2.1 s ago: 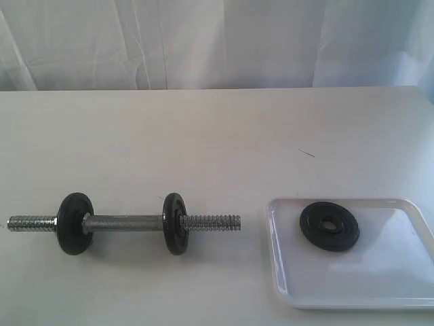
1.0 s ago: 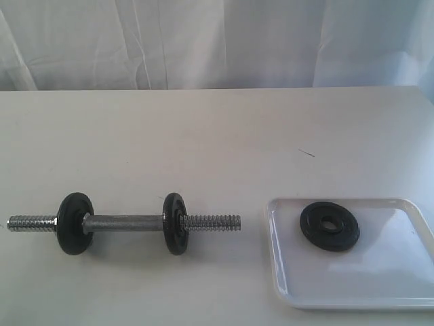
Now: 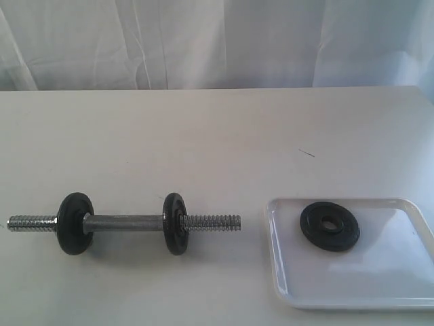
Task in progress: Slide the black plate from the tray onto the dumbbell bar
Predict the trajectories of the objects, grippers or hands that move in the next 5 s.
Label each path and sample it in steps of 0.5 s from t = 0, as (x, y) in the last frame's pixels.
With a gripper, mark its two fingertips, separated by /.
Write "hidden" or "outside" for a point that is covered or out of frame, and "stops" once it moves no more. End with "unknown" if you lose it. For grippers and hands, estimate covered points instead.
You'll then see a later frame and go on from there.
robot's left gripper: outside outside outside outside (5, 213)/(7, 216) (108, 219)/(108, 224) (127, 185)/(126, 234) (141, 204)/(141, 250) (143, 212)/(146, 256) (144, 219)/(147, 253) (141, 220)/(141, 254)

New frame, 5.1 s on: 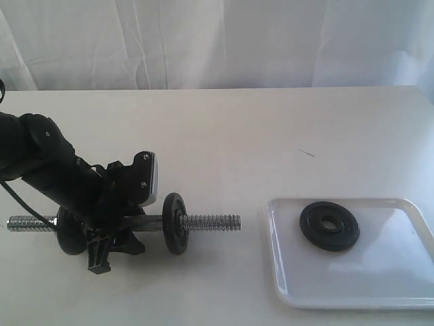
robot's left gripper: (141, 220)/(141, 254) (141, 221)/(141, 255) (141, 221)/(141, 255) (141, 225)/(141, 246) (140, 227)/(140, 249) (142, 216)/(143, 238) stops
robot's right gripper: outside outside outside outside outside outside outside outside (349, 132)/(349, 132) (336, 192)/(336, 192) (324, 195)/(351, 185)

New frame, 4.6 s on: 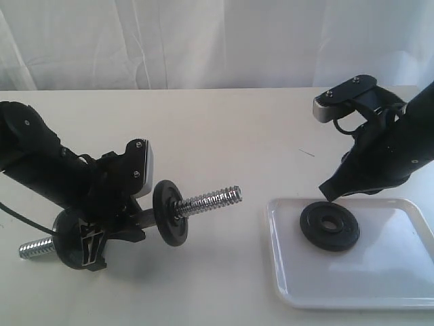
black weight plate: (330, 226) (330, 226) (330, 226) (330, 226) (330, 226) (330, 226) (330, 226) (334, 227) (337, 227) (332, 220) (326, 214)
robot's right gripper: (339, 190)/(339, 190) (310, 206)/(361, 188) (302, 214)/(359, 202) (302, 220)/(362, 214) (303, 232)/(362, 226) (302, 234)/(361, 228) (301, 239)/(358, 230) (310, 244)/(366, 230) (311, 244)/(364, 233) (309, 238)/(364, 231) (295, 217)/(349, 213)

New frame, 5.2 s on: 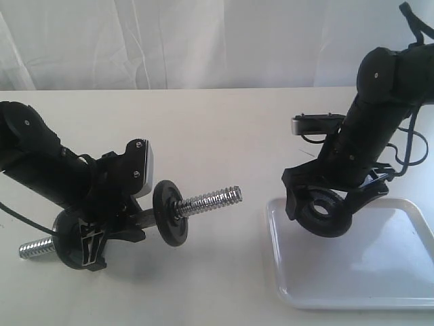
black weight plate: (322, 212) (305, 203) (300, 184) (276, 174) (254, 161) (251, 161) (256, 174) (256, 182) (252, 189) (251, 191) (246, 186)
dumbbell with threaded steel bar: (128, 224) (128, 224) (128, 224) (128, 227) (128, 228) (129, 229) (131, 231) (135, 230) (135, 230) (134, 229) (138, 226)
robot's left gripper: (142, 216)/(143, 238) (142, 216)/(143, 238) (142, 216)/(143, 238) (143, 221)/(143, 242) (143, 222)/(142, 243) (144, 229)/(140, 252) (144, 228)/(142, 250) (150, 224)/(150, 245) (150, 224)/(150, 246) (150, 222)/(151, 243) (154, 219)/(157, 240)
robot's right gripper: (291, 215)/(345, 212) (267, 211)/(316, 210) (269, 182)/(318, 176) (248, 178)/(292, 172) (226, 159)/(256, 155) (224, 165)/(253, 161) (237, 173)/(261, 168) (235, 185)/(258, 183) (232, 190)/(257, 196) (229, 185)/(253, 196) (227, 179)/(251, 191)

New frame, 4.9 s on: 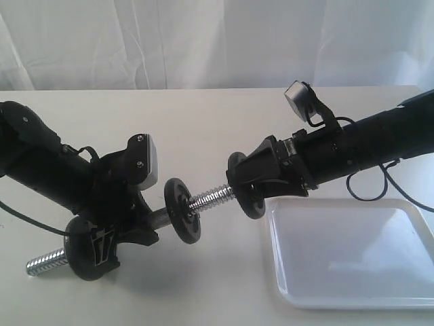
black weight plate: (246, 185) (245, 186) (237, 192) (234, 192) (220, 202) (218, 202) (209, 206) (199, 210) (196, 206) (200, 189) (195, 179)
dumbbell with threaded steel bar: (138, 226) (138, 226) (138, 227) (138, 227) (139, 228) (139, 228) (137, 230) (136, 231) (140, 230) (147, 229) (151, 235)
robot's left gripper: (154, 220)/(156, 240) (154, 219)/(157, 240) (155, 221)/(157, 241) (155, 221)/(157, 242) (155, 223)/(157, 244) (155, 223)/(157, 244) (156, 224)/(157, 245) (154, 224)/(157, 245) (153, 225)/(157, 245) (166, 216)/(175, 230) (166, 222)/(179, 229)
robot's right gripper: (227, 179)/(251, 191) (226, 178)/(250, 192) (216, 185)/(242, 197) (213, 186)/(239, 197) (197, 198)/(225, 206) (194, 196)/(225, 205) (197, 183)/(228, 198) (231, 160)/(254, 182) (269, 151)/(269, 151) (282, 115)/(282, 115) (288, 174)/(288, 174)

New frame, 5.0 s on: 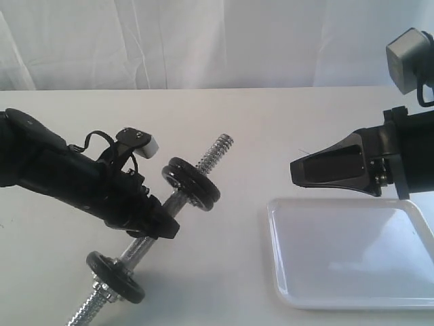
black weight plate: (195, 179) (193, 194) (195, 200) (199, 205) (201, 208) (198, 207) (196, 205) (198, 200) (206, 190) (214, 179) (219, 173)
dumbbell with threaded steel bar: (151, 235) (150, 243) (150, 247) (149, 249) (149, 251) (150, 252) (150, 252) (159, 250) (179, 244) (199, 238) (212, 234)
robot's left gripper: (166, 222)/(179, 229) (165, 236)/(180, 238) (165, 239)/(180, 242) (162, 244)/(177, 249) (165, 245)/(187, 250) (158, 255)/(173, 260) (159, 257)/(175, 259) (161, 247)/(178, 248) (190, 233)/(208, 230) (210, 224)/(228, 217) (214, 227)/(233, 219)

